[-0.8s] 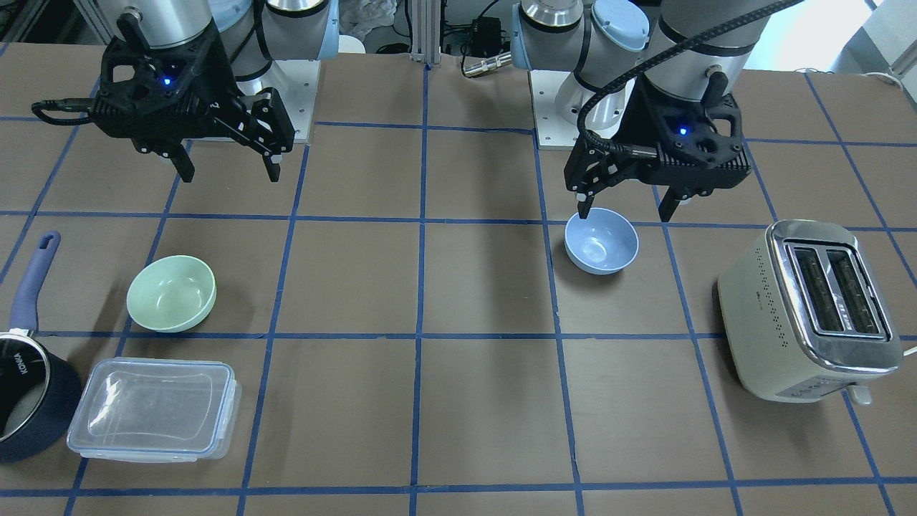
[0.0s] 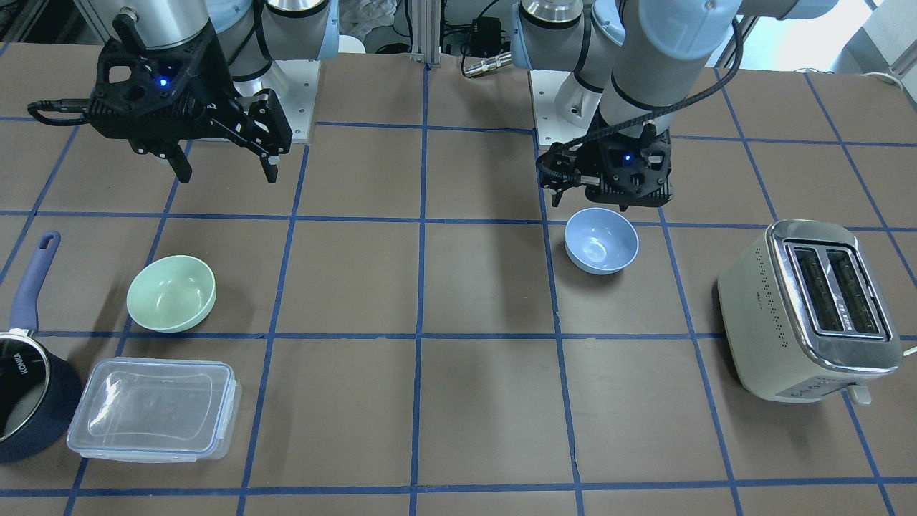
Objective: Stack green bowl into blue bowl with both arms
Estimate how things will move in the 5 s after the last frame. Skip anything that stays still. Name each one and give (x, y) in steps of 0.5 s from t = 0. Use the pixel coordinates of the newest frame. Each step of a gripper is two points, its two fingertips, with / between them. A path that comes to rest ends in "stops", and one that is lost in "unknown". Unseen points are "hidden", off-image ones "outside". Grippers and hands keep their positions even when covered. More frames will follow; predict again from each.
blue bowl: (600, 241) (600, 241) (600, 241) (571, 247) (533, 256) (495, 264) (466, 272) (441, 280) (428, 284) stops
green bowl: (170, 292) (170, 292) (170, 292) (170, 292) (170, 292) (170, 292) (170, 292) (170, 292) (172, 292) (174, 292) (246, 283)
robot's left gripper: (618, 206)/(557, 202) (592, 222)/(541, 219) (583, 237)/(537, 236) (574, 241)/(553, 242) (548, 253)/(546, 253) (471, 268)/(468, 268) (406, 271)/(403, 271) (400, 285)/(396, 286) (447, 293)/(405, 296) (592, 272)/(529, 269) (643, 192)/(576, 188)
robot's right gripper: (271, 178)/(193, 178) (271, 178)/(193, 178) (272, 178)/(194, 179) (270, 180)/(193, 180) (261, 180)/(183, 183) (171, 204)/(95, 207) (144, 250)/(79, 252) (152, 278)/(96, 280) (165, 297)/(122, 298) (150, 298)/(142, 298) (163, 302)/(160, 302)

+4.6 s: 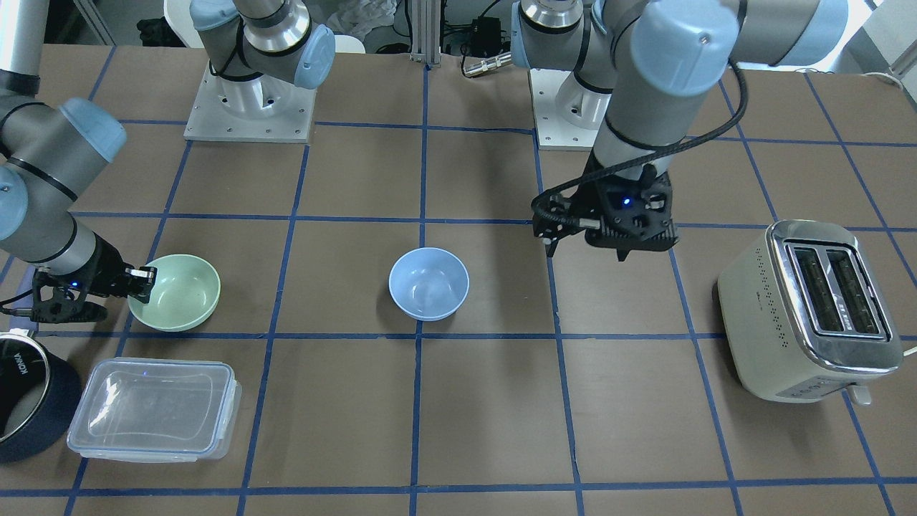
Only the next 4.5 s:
green bowl: (175, 292) (260, 282) (346, 271) (431, 260) (433, 266) (430, 274) stops
robot's left gripper: (611, 258)/(546, 255) (646, 187)/(578, 185) (663, 183)/(593, 183) stops
robot's right gripper: (149, 298)/(143, 298) (174, 302)/(171, 302) (314, 286)/(311, 286) (399, 264)/(396, 265) (398, 269)/(395, 270) (412, 272)/(377, 277) (371, 262)/(313, 266) (246, 191)/(169, 198) (211, 154)/(132, 159) (216, 159)/(137, 161)

